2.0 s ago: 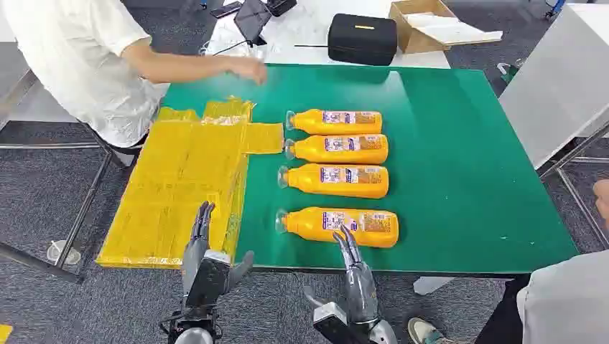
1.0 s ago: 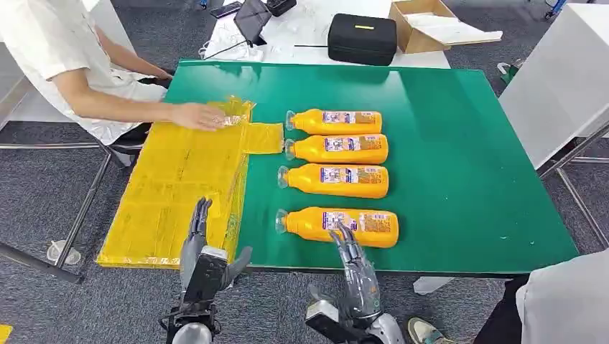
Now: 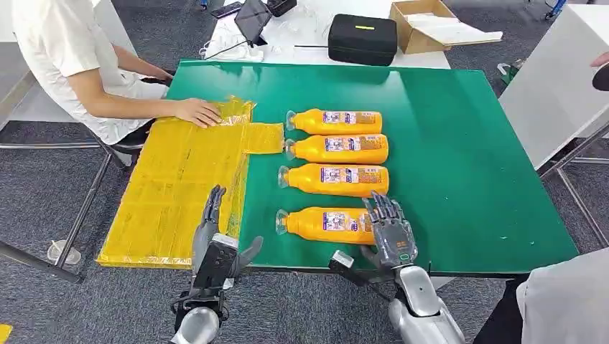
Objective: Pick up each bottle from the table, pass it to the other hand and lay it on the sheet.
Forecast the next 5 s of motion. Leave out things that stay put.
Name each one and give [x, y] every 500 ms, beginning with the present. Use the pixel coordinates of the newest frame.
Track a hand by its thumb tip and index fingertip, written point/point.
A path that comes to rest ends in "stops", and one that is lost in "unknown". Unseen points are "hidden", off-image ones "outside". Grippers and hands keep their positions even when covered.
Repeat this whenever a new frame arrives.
orange detergent bottle: [339, 225] [338, 220] [336, 216] [334, 214] [330, 209] [325, 196] [293, 209] [247, 224] [238, 218] [212, 204] [182, 188]
white and black handheld controller: [605, 80] [596, 86] [591, 92] [601, 76] hidden hidden hidden hidden hidden hidden [551, 189]
left robot hand: [261, 238]/[224, 188] [263, 238]/[227, 187] [264, 239]/[229, 188] [265, 245]/[230, 195] [272, 256]/[240, 210] [280, 264]/[255, 216] [282, 261]/[255, 211] [276, 239]/[247, 190] [266, 227]/[251, 191] [241, 212]/[212, 186] [212, 196]/[162, 180]
right robot hand: [363, 248]/[364, 199] [359, 240]/[364, 194] [358, 236]/[360, 199] [356, 239]/[363, 201] [346, 243]/[363, 206] [334, 234]/[355, 200] [312, 247]/[328, 205] [272, 260]/[283, 216] [262, 256]/[272, 213] [267, 261]/[284, 207] [276, 268]/[302, 202]
human hand on the right: [608, 84]/[591, 65] [594, 92]/[577, 78] [587, 96]/[571, 84] [606, 75]/[588, 73] [607, 85]/[600, 99] [605, 124]/[595, 141] [606, 145]/[598, 160] [605, 158]/[597, 173] [607, 171]/[599, 185] [579, 163]/[563, 173] [545, 149]/[518, 156]

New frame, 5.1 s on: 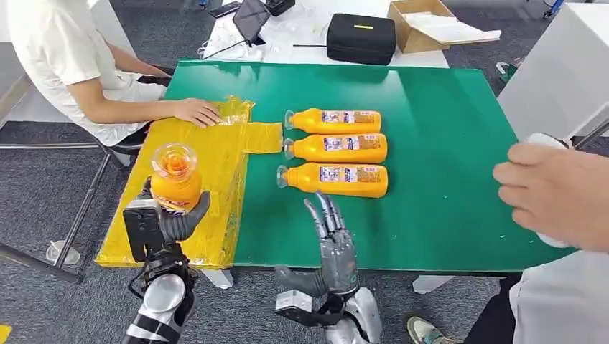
orange detergent bottle: [176, 184] [183, 195] [193, 207] [193, 202] [194, 201] [194, 203] [194, 203] [194, 203] [196, 189] [204, 116] [206, 103]
orange detergent bottle: [335, 180] [335, 180] [335, 180] [335, 180] [335, 180] [336, 181] [340, 193] [345, 221] stops
white and black handheld controller: [551, 189] [515, 172] [503, 173] [526, 162] [583, 139] [605, 141] hidden hidden [600, 64] [585, 71] [572, 82]
left robot hand: [207, 193]/[152, 179] [206, 205]/[171, 181] [206, 222]/[204, 184] [205, 220]/[210, 178] [207, 222]/[212, 174] [236, 219]/[229, 163] [246, 215]/[225, 159] [274, 240]/[234, 188] [277, 240]/[234, 191] [272, 229]/[221, 179] [273, 226]/[221, 175]
right robot hand: [278, 270]/[305, 201] [318, 256]/[345, 192] [343, 246]/[372, 186] [328, 248]/[358, 188] [309, 245]/[350, 186] [303, 244]/[350, 193] [316, 248]/[350, 200] [361, 261]/[366, 215] [383, 260]/[390, 212] [378, 246]/[383, 198] [371, 239]/[377, 193]
human hand (seated person's right hand) on the left: [211, 105]/[222, 117] [211, 105]/[222, 117] [211, 106]/[221, 117] [211, 107]/[220, 118] [212, 107]/[222, 119] [235, 118]/[242, 130] [298, 176]/[300, 195] [292, 196]/[295, 218] [244, 162]/[249, 183] [229, 105]/[229, 122] [218, 106]/[219, 121]
human hand on the right: [538, 146]/[509, 152] [504, 133]/[477, 139] [494, 135]/[468, 143] [521, 121]/[495, 129] [590, 84]/[563, 86] [608, 78]/[597, 83] outside outside [603, 67]/[586, 49] [579, 79]/[562, 59] [564, 91]/[549, 72]

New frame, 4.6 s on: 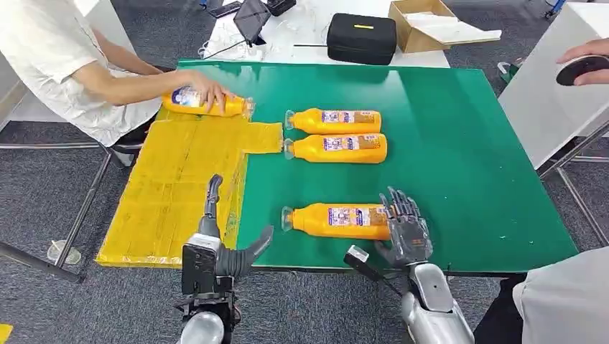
orange detergent bottle: [345, 221] [343, 217] [340, 212] [340, 209] [342, 210] [333, 211] [323, 211] [299, 208] [260, 204] [240, 203] [237, 198]
white and black handheld controller: [582, 72] [570, 85] [557, 97] [556, 96] [572, 80] [584, 88] [597, 96] [605, 116] [607, 139] hidden hidden
left robot hand: [271, 227]/[219, 177] [273, 226]/[221, 175] [276, 225]/[224, 172] [278, 225]/[226, 172] [279, 229]/[229, 175] [278, 237]/[232, 186] [277, 246]/[235, 196] [283, 246]/[242, 201] [287, 227]/[243, 185] [272, 205]/[228, 167] [266, 196]/[218, 167]
right robot hand: [377, 243]/[382, 195] [370, 238]/[376, 192] [362, 232]/[371, 190] [363, 231]/[370, 190] [370, 235]/[372, 195] [357, 239]/[364, 198] [344, 243]/[355, 202] [320, 243]/[332, 199] [285, 241]/[294, 193] [262, 243]/[275, 197] [256, 242]/[270, 197]
human hand (seated person's right hand) on the left: [226, 93]/[225, 109] [216, 110]/[217, 124] [205, 126]/[210, 138] [197, 137]/[205, 147] stops
human hand on the right: [575, 82]/[558, 61] [562, 93]/[547, 75] [549, 104]/[536, 89] [548, 100]/[535, 90] [564, 78]/[549, 76] [575, 85]/[564, 90] [587, 92]/[578, 105] [597, 107]/[587, 125] [601, 124]/[587, 143] outside outside

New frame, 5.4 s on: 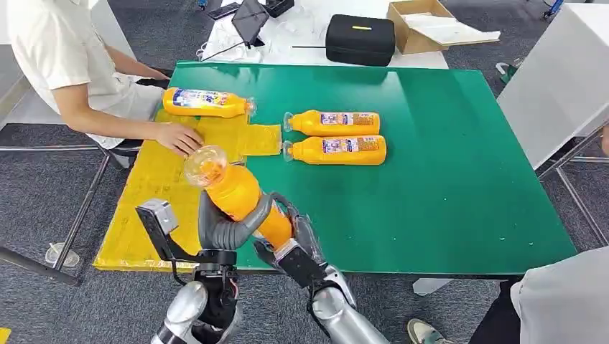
orange detergent bottle: [240, 198] [208, 201] [202, 208] [196, 215] [202, 221] [217, 217] [219, 213] [219, 213] [219, 214] [219, 214] [214, 201]
orange detergent bottle: [337, 150] [337, 150] [337, 150] [337, 150] [337, 150] [337, 151] [336, 152] [342, 166] [346, 200] [347, 222] [347, 222]
white and black handheld controller: hidden hidden hidden [557, 166] [542, 174] [534, 180] [566, 157] hidden hidden hidden hidden
left robot hand: [267, 197]/[219, 167] [234, 193]/[202, 164] [225, 213]/[208, 175] [217, 234]/[214, 185] [222, 242]/[226, 194] [233, 242]/[241, 196] [235, 234]/[243, 190] [249, 236]/[245, 185] [261, 235]/[245, 176] [269, 233]/[240, 173] [275, 233]/[233, 174]
right robot hand: [258, 244]/[272, 195] [287, 241]/[320, 190] [334, 244]/[366, 190] [380, 246]/[411, 190] [384, 245]/[413, 186] [368, 240]/[398, 183] [341, 231]/[393, 181] [336, 231]/[392, 185] [338, 233]/[395, 188] [341, 240]/[385, 194] [347, 251]/[365, 203]
human hand (seated person's right hand) on the left: [196, 133]/[204, 144] [196, 133]/[204, 144] [198, 130]/[205, 141] [199, 126]/[206, 138] [271, 116]/[278, 125] [314, 138]/[308, 153] [319, 145]/[308, 158] [319, 158]/[311, 175] [319, 187]/[310, 206] [289, 201]/[280, 221] [230, 183]/[227, 205]
human hand on the right: [608, 133]/[603, 144] outside outside [550, 124]/[526, 140] [534, 137]/[508, 151] [524, 149]/[501, 164] [560, 114]/[535, 131] outside outside outside outside

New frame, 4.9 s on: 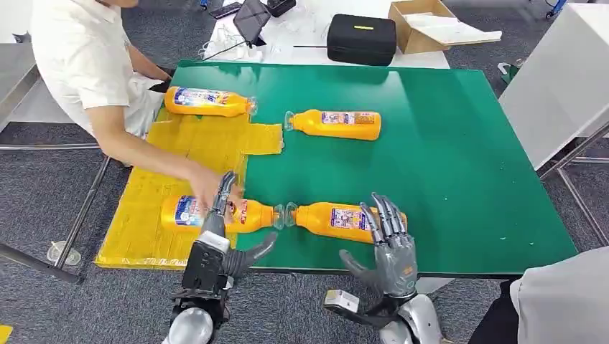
orange detergent bottle: [219, 214] [194, 151] [194, 140] stops
orange detergent bottle: [347, 222] [347, 222] [347, 222] [346, 221] [346, 213] [347, 206] [348, 199] [348, 192] [318, 191] [274, 198] [249, 203]
white and black handheld controller: hidden [606, 66] [597, 68] [584, 80] [586, 79] [595, 70] hidden hidden hidden hidden hidden
left robot hand: [275, 234]/[233, 174] [277, 231]/[232, 175] [281, 232]/[236, 174] [285, 235]/[242, 175] [287, 233]/[243, 172] [287, 235]/[246, 175] [287, 239]/[251, 185] [287, 244]/[255, 196] [288, 243]/[259, 195] [285, 231]/[254, 186] [275, 219]/[251, 182]
right robot hand: [343, 252]/[363, 204] [366, 247]/[377, 198] [367, 246]/[381, 200] [366, 245]/[379, 197] [370, 239]/[376, 200] [373, 237]/[379, 198] [367, 234]/[381, 198] [361, 231]/[383, 197] [334, 233]/[356, 196] [299, 241]/[316, 200] [277, 247]/[293, 203]
human hand (seated person's right hand) on the left: [237, 193]/[233, 217] [205, 143]/[201, 159] [179, 103]/[179, 115] [174, 114]/[177, 122] stops
human hand on the right: outside [608, 68]/[594, 49] [599, 73]/[577, 56] [577, 85]/[563, 72] [578, 79]/[566, 70] [591, 65]/[575, 65] outside outside [607, 119]/[599, 136] [608, 133]/[603, 145] outside

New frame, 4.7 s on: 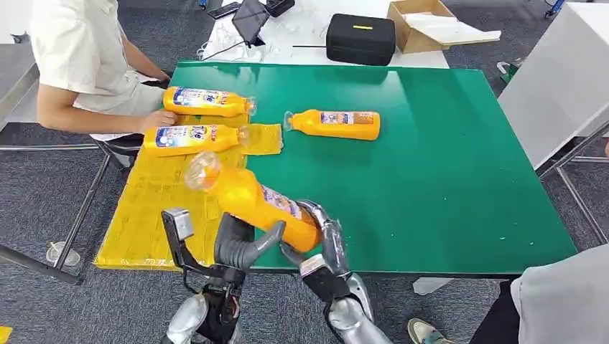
orange detergent bottle: [255, 202] [244, 203] [227, 201] [200, 195] [176, 197] [194, 213] [200, 218] [208, 218] [215, 218] stops
white and black handheld controller: hidden hidden hidden hidden [554, 165] [526, 170] [522, 173] hidden hidden hidden hidden
left robot hand: [283, 223]/[249, 181] [270, 216]/[252, 182] [253, 208]/[241, 182] [229, 200]/[211, 178] [200, 212]/[160, 186] [205, 234]/[197, 188] [214, 237]/[211, 193] [227, 237]/[226, 194] [240, 237]/[242, 195] [254, 236]/[251, 188] [267, 234]/[244, 174]
right robot hand: [284, 246]/[299, 202] [273, 248]/[289, 204] [270, 252]/[291, 203] [279, 258]/[310, 200] [330, 248]/[370, 193] [341, 235]/[395, 187] [339, 234]/[392, 188] [334, 236]/[386, 189] [329, 238]/[380, 190] [330, 239]/[382, 192] [344, 238]/[396, 196]
human hand (seated person's right hand) on the left: [174, 114]/[177, 121] [174, 114]/[177, 121] [175, 114]/[178, 121] [176, 114]/[179, 121] [175, 114]/[178, 121] [175, 114]/[178, 121] [175, 114]/[178, 121] [176, 114]/[179, 122] [177, 115]/[180, 122] [205, 108]/[209, 116] [272, 105]/[276, 114]
human hand on the right: [608, 143]/[606, 151] outside outside [601, 159]/[583, 173] [543, 128]/[511, 144] [518, 134]/[493, 143] [514, 141]/[488, 158] outside outside outside outside

